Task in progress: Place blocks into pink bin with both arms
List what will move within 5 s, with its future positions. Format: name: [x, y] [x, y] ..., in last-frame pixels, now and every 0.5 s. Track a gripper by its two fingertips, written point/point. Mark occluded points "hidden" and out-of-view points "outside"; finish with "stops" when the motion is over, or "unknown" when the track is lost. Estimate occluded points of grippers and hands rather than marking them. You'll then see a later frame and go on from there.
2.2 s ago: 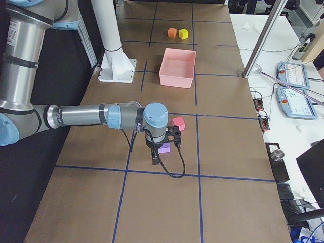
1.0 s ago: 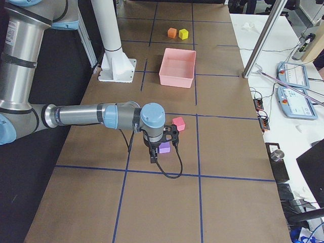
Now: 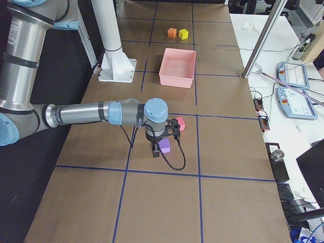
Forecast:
purple block: [164, 146] [164, 146] [164, 146] [164, 146] [164, 146] [164, 146] [166, 127] [167, 104] [170, 70] [176, 64] [178, 67]
robot's left gripper: outside outside outside outside outside outside outside outside outside outside [174, 1]/[171, 3]
robot's right gripper: [153, 137]/[155, 153] [159, 130]/[163, 145] [162, 131]/[166, 144] [165, 131]/[168, 144] [164, 136]/[167, 149] [164, 140]/[167, 152] [166, 136]/[168, 144] [168, 99]/[170, 107] [172, 66]/[172, 74] [176, 61]/[174, 67] [172, 60]/[171, 69]

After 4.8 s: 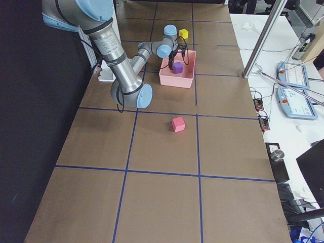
orange block: hidden hidden [172, 33] [172, 33] [172, 34] [172, 35] [173, 41] [174, 47] [174, 52] [173, 56] [173, 60]
robot's left gripper: outside/[171, 0] [175, 8]/[173, 11] [176, 21]/[174, 25] [174, 27]/[171, 32] [172, 30]/[169, 35] [173, 33]/[170, 36] [177, 37]/[176, 39] [175, 46]/[174, 48] [174, 53]/[174, 56] [172, 56]/[172, 59] [172, 55]/[172, 60]
robot's right gripper: [173, 61]/[171, 69] [172, 57]/[170, 67] [172, 63]/[170, 74] [171, 78]/[170, 90] [171, 82]/[170, 94] [170, 89]/[170, 100] [171, 100]/[172, 112] [174, 110]/[177, 121] [178, 114]/[184, 125] stops

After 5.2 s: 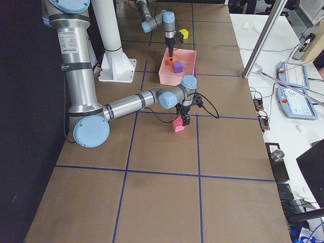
red block: [178, 124] [179, 112] [180, 100] [180, 88] [174, 77] [170, 69] [170, 71] stops
yellow block: [183, 34] [183, 34] [183, 34] [183, 34] [183, 34] [183, 34] [183, 34] [183, 34] [185, 36] [187, 38] [188, 40]
robot's left gripper: [172, 55]/[172, 60] [173, 51]/[173, 56] [179, 39]/[178, 42] [183, 29]/[181, 33] [185, 21]/[182, 25] [186, 23]/[184, 28] [184, 24]/[185, 29] [182, 26]/[186, 31] [183, 29]/[187, 33] [183, 34]/[186, 37] [187, 38]/[190, 40]
robot's right gripper: [178, 114]/[184, 125] [175, 117]/[181, 128] [176, 113]/[180, 120] [179, 76]/[181, 82] [172, 59]/[172, 66] [169, 65]/[169, 70] [168, 60]/[169, 70] [169, 57]/[170, 66] stops

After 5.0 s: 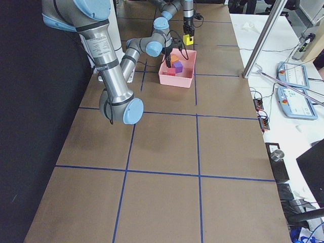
yellow block: [188, 39] [186, 45] [184, 52] [185, 63] [186, 67] [187, 70] stops
robot's left gripper: [187, 38]/[190, 40] [187, 38]/[190, 38] [182, 52]/[185, 53] [184, 63]/[187, 64] [186, 65]/[188, 66] [184, 55]/[188, 56] [183, 40]/[187, 41] [182, 21]/[183, 22] [181, 5]/[180, 8] outside/[177, 1] outside
robot's right gripper: [169, 57]/[170, 67] [168, 61]/[168, 72] [168, 65]/[168, 76] [168, 67]/[167, 78] [168, 68]/[167, 79] [169, 70]/[168, 81] [172, 77]/[172, 88] [175, 93]/[177, 105] [175, 115]/[178, 129] [167, 131]/[171, 147] [159, 140]/[162, 156]

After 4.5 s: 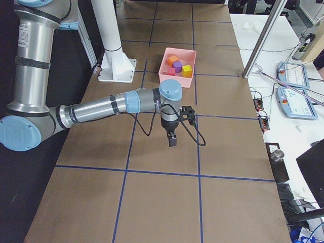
robot's left gripper: outside/[177, 1] outside outside outside stops
robot's right gripper: [168, 130]/[171, 146] [160, 140]/[163, 156] [157, 140]/[160, 157] [156, 140]/[158, 157] [156, 140]/[158, 157] [156, 140]/[158, 157] [153, 146]/[157, 163] stops

